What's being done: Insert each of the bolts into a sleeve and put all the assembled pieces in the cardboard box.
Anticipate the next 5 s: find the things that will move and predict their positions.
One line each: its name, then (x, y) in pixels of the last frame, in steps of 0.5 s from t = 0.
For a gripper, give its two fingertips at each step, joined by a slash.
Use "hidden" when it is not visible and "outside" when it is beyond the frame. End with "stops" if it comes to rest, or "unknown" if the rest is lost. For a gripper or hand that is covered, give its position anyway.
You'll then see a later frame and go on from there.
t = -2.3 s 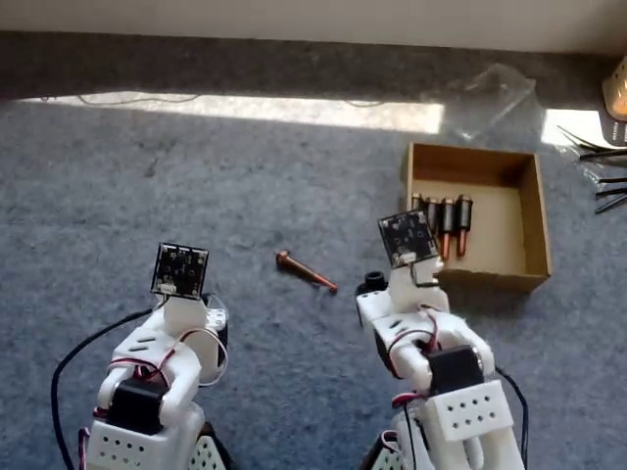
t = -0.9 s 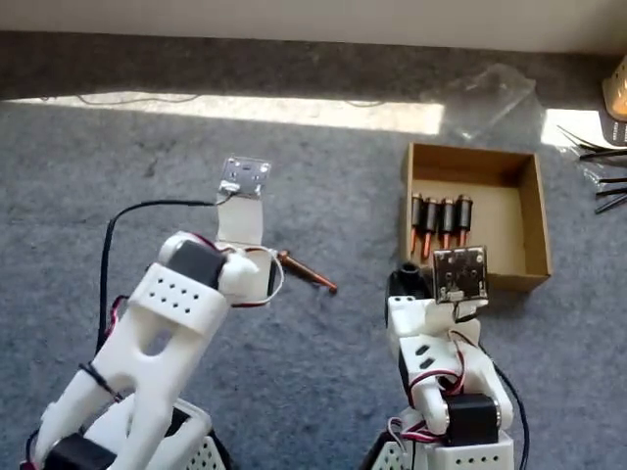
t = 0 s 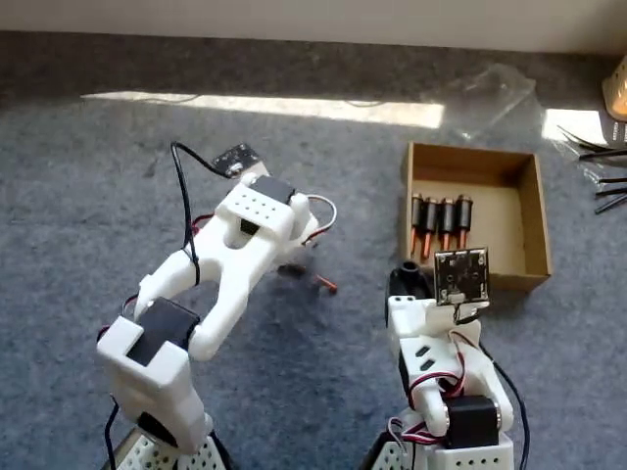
copper bolt: (305, 271) (305, 271) (305, 271) (305, 271) (305, 271) (305, 271) (305, 271) (304, 272) (301, 272) (296, 274) (284, 277)
left gripper: (300, 272)/(307, 268) (298, 272)/(305, 268) (284, 264)/(351, 208) (292, 279)/(371, 223) (288, 278)/(366, 222) (281, 275)/(346, 226) (285, 273)/(314, 253) (289, 271)/(300, 260) (285, 269)/(298, 259) (280, 268)/(294, 259) (271, 266)/(284, 261)

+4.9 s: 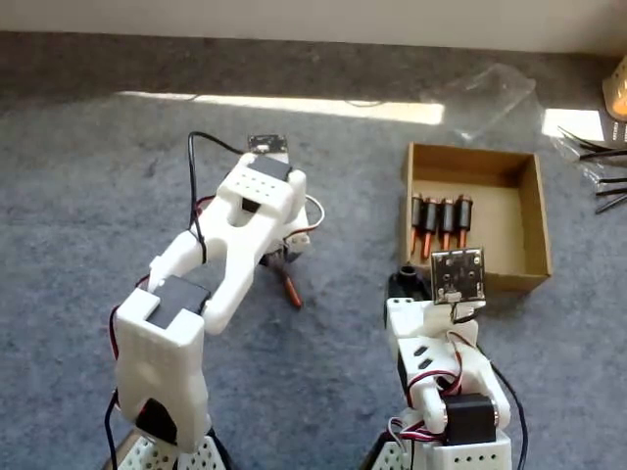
copper bolt: (284, 277) (283, 278) (280, 278) (271, 270) (265, 271) (265, 271) (265, 271) (266, 270) (268, 266) (260, 247) (237, 208)
black sleeve: (408, 277) (408, 277) (408, 277) (408, 277) (408, 277) (408, 277) (408, 277) (408, 277) (408, 277) (405, 278) (387, 279)
left gripper: (270, 266)/(284, 260) (271, 266)/(285, 262) (272, 265)/(286, 263) (267, 257)/(281, 258) (265, 256)/(278, 261) (265, 257)/(278, 262) (263, 258)/(276, 263) (263, 257)/(277, 263) (266, 252)/(279, 258) (262, 230)/(275, 238) (239, 189)/(253, 196)
right gripper: (396, 275)/(418, 275) (396, 275)/(418, 275) (396, 275)/(418, 275) (396, 275)/(418, 275) (396, 275)/(418, 275) (396, 275)/(418, 275) (396, 275)/(418, 275) (396, 275)/(418, 275) (396, 275)/(418, 275) (393, 276)/(416, 276) (375, 278)/(398, 274)

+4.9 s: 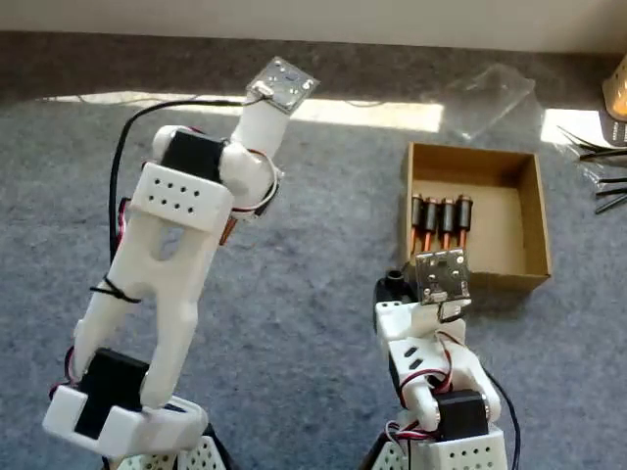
copper bolt: (240, 210) (226, 201) (216, 193) (217, 188) (235, 190) (252, 192) (262, 201) (277, 215) (285, 221) (280, 227) (277, 232)
black sleeve: (394, 282) (359, 267) (325, 256) (302, 256) (300, 255) (295, 259) (292, 268) stops
left gripper: (243, 189)/(257, 197) (223, 188)/(239, 194) (206, 184)/(225, 189) (203, 174)/(227, 179) (222, 177)/(248, 180) (241, 178)/(267, 181) (251, 189)/(276, 191) (268, 204)/(292, 207) (276, 210)/(301, 214) (270, 215)/(295, 219) (266, 220)/(292, 224)
right gripper: (382, 281)/(405, 278) (346, 265)/(370, 260) (312, 254)/(337, 247) (288, 254)/(312, 245) (287, 253)/(311, 243) (282, 258)/(306, 248) (278, 269)/(301, 258) stops

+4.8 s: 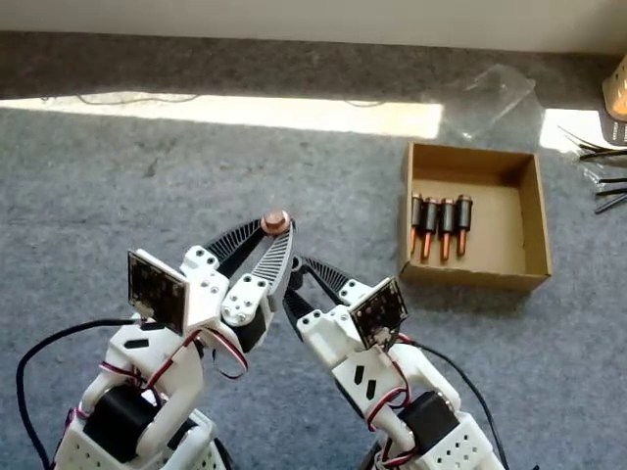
copper bolt: (275, 232) (280, 234) (286, 238) (290, 247) (290, 250) (290, 252) (290, 253) (288, 252) (286, 250) (287, 254) (289, 265)
left gripper: (265, 220)/(291, 223) (270, 222)/(295, 226) (276, 227)/(301, 232) (280, 238)/(305, 243) (280, 243)/(305, 247) (280, 244)/(305, 248) (280, 246)/(305, 250) (278, 244)/(304, 248) (275, 239)/(303, 244) (277, 233)/(306, 244) (282, 231)/(311, 245)

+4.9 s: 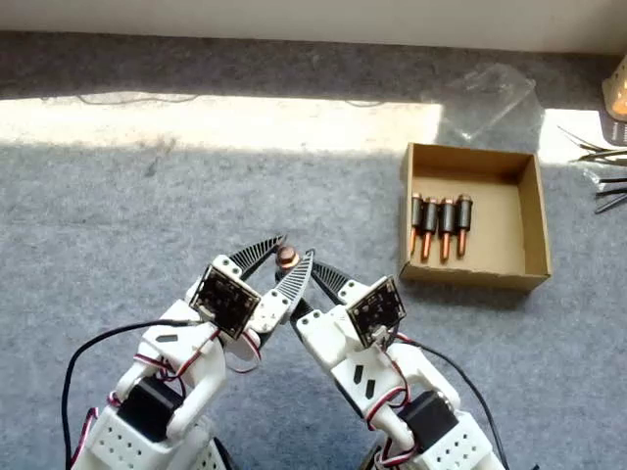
copper bolt: (289, 264) (290, 265) (289, 265) (293, 262) (302, 256) (346, 236) (404, 223) (443, 212) (462, 216) (481, 221) (488, 222)
black sleeve: (291, 271) (292, 271) (291, 271) (295, 269) (304, 264) (347, 244) (404, 230) (439, 216) hidden hidden hidden
left gripper: (285, 235)/(313, 250) (269, 214)/(299, 227) (207, 189)/(240, 195) (144, 200)/(156, 201) (140, 221)/(145, 221) (164, 275)/(171, 275) (182, 305)/(189, 306) (183, 323)/(190, 324) stops
right gripper: (276, 273)/(308, 259) (277, 274)/(308, 259) (277, 274)/(308, 259) (280, 271)/(312, 257) (289, 265)/(321, 253) (332, 242)/(363, 236) (389, 227)/(421, 226) (426, 214)/(459, 217) (447, 215)/(477, 217) (469, 216)/(495, 218) (476, 215)/(506, 217)

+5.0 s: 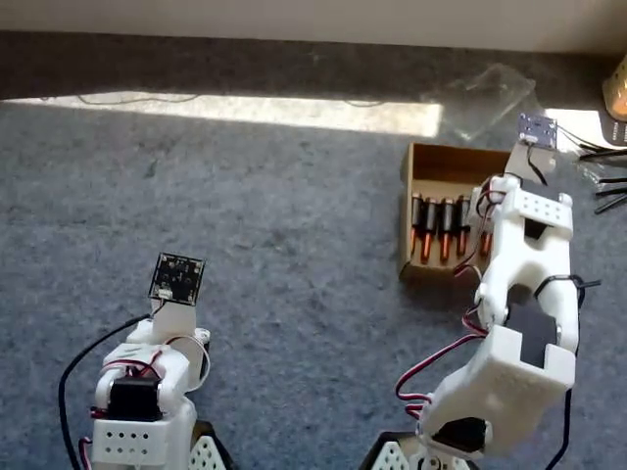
left gripper: (183, 323)/(190, 324) (183, 323)/(190, 324) (183, 323)/(190, 324) (178, 322)/(185, 323) (173, 322)/(179, 322) stops
right gripper: (476, 215)/(506, 217) (481, 173)/(516, 177) (421, 226)/(457, 225) (416, 241)/(451, 239) (410, 256)/(446, 253) (404, 267)/(440, 264) (406, 274)/(430, 271) (418, 278)/(428, 277) (415, 293)/(423, 293) (412, 313)/(419, 313) (410, 328)/(417, 328)

